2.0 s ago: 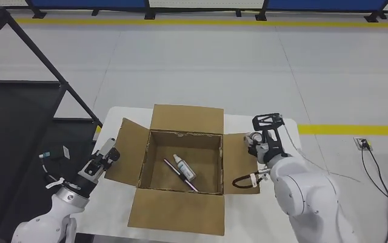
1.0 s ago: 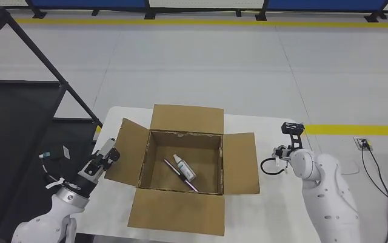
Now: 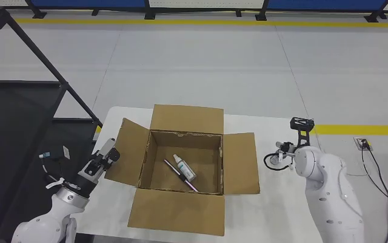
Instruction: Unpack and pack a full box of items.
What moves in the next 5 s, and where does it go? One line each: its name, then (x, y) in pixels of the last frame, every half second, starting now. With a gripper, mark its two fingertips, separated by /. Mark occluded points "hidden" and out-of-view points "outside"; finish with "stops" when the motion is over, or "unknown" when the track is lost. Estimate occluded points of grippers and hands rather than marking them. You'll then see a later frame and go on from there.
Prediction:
white spray bottle: (185, 168) (185, 168) (185, 168) (185, 168) (185, 167) (184, 165) (205, 162) (242, 156) (278, 151) (292, 166) (296, 178)
robot's left gripper: (113, 150)/(112, 140) (107, 150)/(103, 140) (102, 151)/(96, 140) stops
robot's right gripper: (275, 143)/(307, 149) (218, 134)/(257, 123) (170, 169)/(198, 146) (170, 172)/(195, 154) (178, 169)/(191, 160) (181, 168)/(188, 163) (170, 161)/(175, 157) (184, 147)/(190, 143) (267, 144)/(275, 144) (298, 171)/(304, 173) (292, 176)/(298, 178)

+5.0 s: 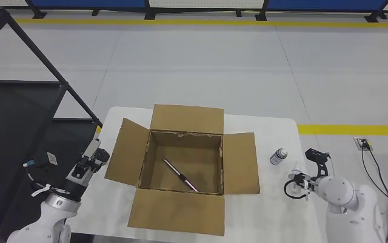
metal rod with black band: (181, 176) (181, 176) (181, 176) (181, 176) (181, 176) (181, 176) (181, 176) (181, 176) (181, 176) (179, 171) (175, 164)
robot's left gripper: (102, 151)/(96, 140) (102, 151)/(96, 140) (102, 151)/(96, 140) (102, 151)/(96, 140) (97, 152)/(89, 141) (82, 155)/(68, 143) stops
robot's right gripper: (292, 176)/(298, 178) (286, 176)/(300, 181) (284, 176)/(303, 184) (283, 170)/(311, 180) (232, 148)/(267, 136) (170, 170)/(196, 146) (166, 182)/(189, 161) (173, 181)/(185, 170) (177, 181)/(185, 174) (180, 176)/(180, 175) (170, 169)/(171, 168)

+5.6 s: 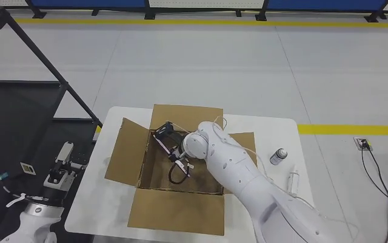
metal rod with black band: (172, 156) (169, 154) (202, 139) (228, 153) (253, 168) (274, 181) (271, 184) stops
robot's right gripper: (170, 157)/(171, 156) (167, 154)/(168, 154) (200, 139)/(201, 139) (265, 145)/(266, 145) (274, 169)/(274, 169) (271, 181)/(271, 182) (268, 183)/(269, 184) (267, 184)/(268, 184) (262, 183)/(273, 184) (262, 175)/(280, 177) (261, 149)/(280, 152)

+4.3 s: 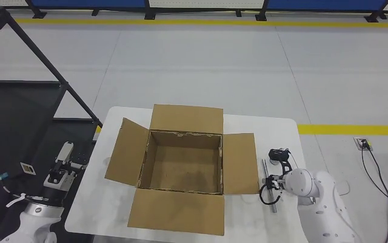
open cardboard box: (181, 165) (181, 165) (181, 165) (181, 165) (181, 165) (176, 165) stops
robot's right gripper: (261, 180)/(276, 182) (269, 157)/(294, 162) (249, 154)/(259, 156) (242, 156)/(249, 157) (235, 155)/(243, 157) (225, 154)/(234, 155) (229, 155)/(251, 157) (253, 166)/(280, 166) (256, 166)/(285, 167) (261, 182)/(296, 182) (258, 184)/(284, 183)

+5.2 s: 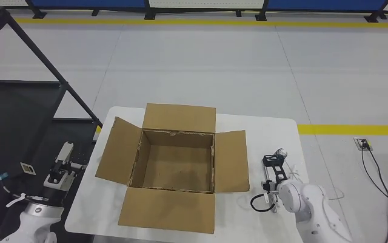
metal rod with black band: (269, 186) (270, 186) (268, 175) (266, 156) (263, 138) (193, 149) (178, 165) (183, 171) (184, 169) hidden (185, 169)
robot's left gripper: (82, 155)/(68, 143) (82, 155)/(68, 143) (82, 155)/(68, 143) (82, 155)/(68, 143) (82, 155)/(68, 143) (73, 156)/(57, 144) (63, 159)/(44, 146) stops
robot's right gripper: (259, 183)/(279, 182) (261, 184)/(276, 184) (264, 184)/(273, 184) (270, 172)/(271, 172) (261, 138)/(262, 138) (190, 147)/(191, 146) (177, 159)/(177, 159) (183, 166)/(184, 166) (175, 171)/(185, 161) (160, 171)/(173, 159) (194, 148)/(224, 134)

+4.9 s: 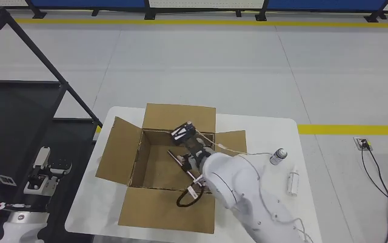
white spray bottle: (293, 181) (293, 181) (293, 181) (293, 181) (295, 174) (279, 151) (224, 147) (192, 159) (192, 163) stops
robot's right gripper: (177, 159)/(201, 142) (271, 133)/(308, 137) (292, 172)/(320, 178) (286, 179)/(309, 185) (289, 181)/(296, 183) (286, 145)/(293, 146) (211, 150)/(218, 147) (188, 160)/(193, 156) (189, 167)/(196, 161) (175, 167)/(192, 153) (195, 150)/(230, 134)

